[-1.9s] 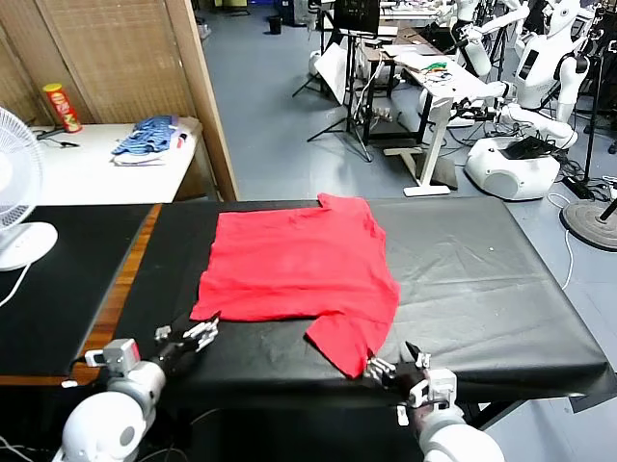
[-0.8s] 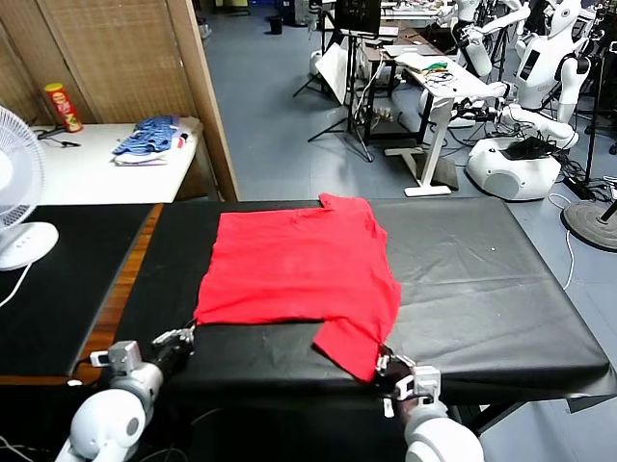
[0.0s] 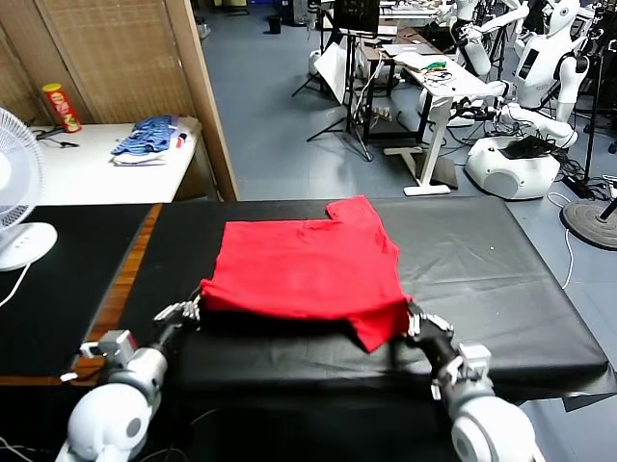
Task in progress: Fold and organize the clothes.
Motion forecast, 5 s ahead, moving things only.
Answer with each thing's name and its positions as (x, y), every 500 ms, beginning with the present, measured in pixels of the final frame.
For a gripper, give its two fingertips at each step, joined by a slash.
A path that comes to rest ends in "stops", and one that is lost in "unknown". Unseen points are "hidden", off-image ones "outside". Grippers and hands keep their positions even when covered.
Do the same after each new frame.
red T-shirt with bear print: (313, 269) (310, 262) (311, 262) (311, 262) (312, 270) (312, 283) (311, 290) stops
robot's left gripper: (203, 289)/(206, 289) (204, 272)/(207, 272) (196, 282)/(220, 280) (200, 303)/(229, 299) (210, 312)/(212, 312) (201, 332)/(204, 332) (178, 330)/(213, 330) (188, 260)/(222, 259) (214, 238)/(243, 236) (218, 243)/(246, 240) (231, 240)/(234, 240)
robot's right gripper: (394, 281)/(391, 281) (381, 268)/(377, 268) (408, 283)/(375, 289) (403, 299)/(384, 302) (401, 315)/(398, 315) (404, 339)/(400, 340) (425, 300)/(387, 307) (419, 230)/(385, 233) (407, 218)/(377, 219) (389, 223)/(362, 225) (374, 223)/(371, 224)

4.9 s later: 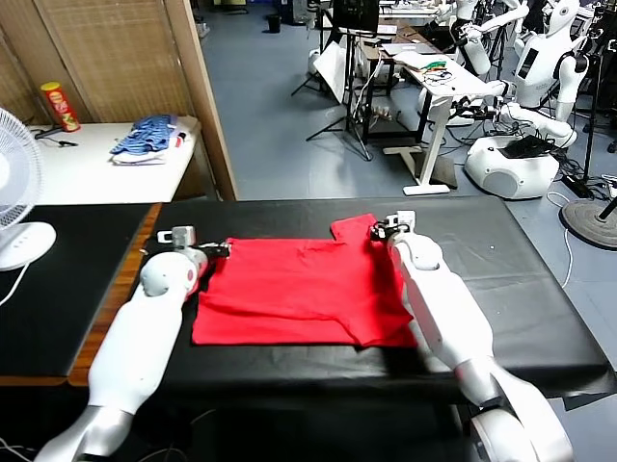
red T-shirt with bear print: (311, 290) (309, 288) (302, 293) (303, 302) (303, 307) (303, 308) (301, 308) stops
robot's left gripper: (230, 241)/(236, 241) (224, 238)/(227, 238) (211, 249)/(214, 249) (207, 278)/(210, 278) (208, 296)/(211, 296) (186, 283)/(217, 288) (204, 291)/(236, 290) (215, 293)/(221, 293) (206, 282)/(220, 281) (186, 288)/(219, 285) (198, 308)/(216, 305)
robot's right gripper: (374, 226)/(371, 226) (378, 217)/(376, 217) (394, 245)/(391, 245) (397, 269)/(394, 270) (396, 285)/(393, 286) (425, 269)/(390, 274) (412, 264)/(382, 266) (389, 272)/(386, 272) (400, 277)/(377, 278) (415, 269)/(379, 272) (413, 260)/(376, 264)

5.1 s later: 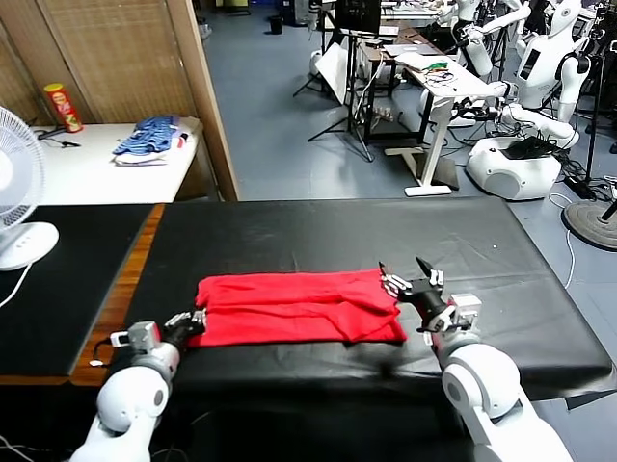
red T-shirt with bear print: (297, 308) (257, 304) (250, 302) (267, 300) (280, 299) (282, 300) (281, 300) (281, 301) (281, 301) (281, 301) (226, 289)
robot's left gripper: (203, 309)/(214, 307) (169, 294)/(172, 294) (179, 282)/(182, 282) (274, 285)/(277, 284) (295, 286)/(298, 285) (305, 284)/(308, 283) (278, 271)/(302, 261) (197, 278)/(228, 273) (203, 288)/(228, 276) (227, 303)/(242, 291) (236, 294)/(238, 292)
robot's right gripper: (412, 259)/(375, 263) (416, 254)/(379, 257) (421, 255)/(383, 258) (424, 259)/(386, 261) (423, 262)/(385, 265) (420, 261)/(382, 264) (383, 260)/(347, 268) (335, 280)/(303, 296) (333, 267)/(299, 278) (354, 246)/(317, 255) (376, 245)/(339, 251)

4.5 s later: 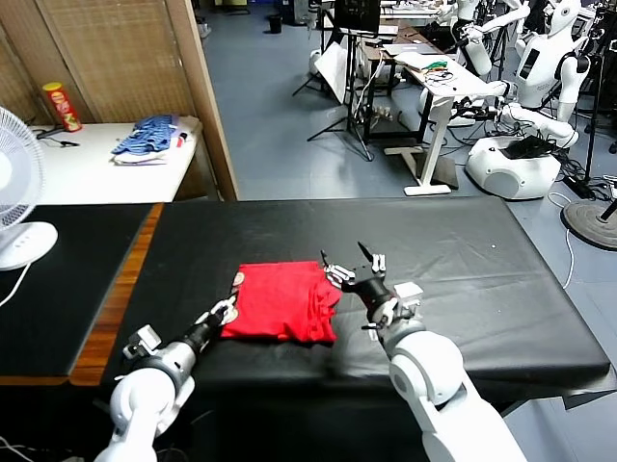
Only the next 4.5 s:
red T-shirt with bear print: (281, 301) (226, 289) (171, 278) (155, 277) (199, 292) (225, 301) (229, 300) (239, 297) (248, 295) (258, 293)
robot's left gripper: (227, 303)/(242, 291) (236, 294)/(238, 292) (168, 277)/(171, 277) (99, 247)/(103, 247) (220, 278)/(223, 279) (255, 290)/(284, 297) (225, 285)/(262, 290) (197, 288)/(235, 290) (175, 278)/(215, 281) (167, 302)/(209, 305)
robot's right gripper: (354, 246)/(317, 255) (376, 245)/(339, 251) (406, 260)/(368, 263) (406, 267)/(368, 270) (407, 269)/(369, 272) (343, 295)/(310, 301) (296, 303)/(266, 306) (294, 275)/(292, 276) (347, 263)/(320, 282) (403, 313)/(362, 325)

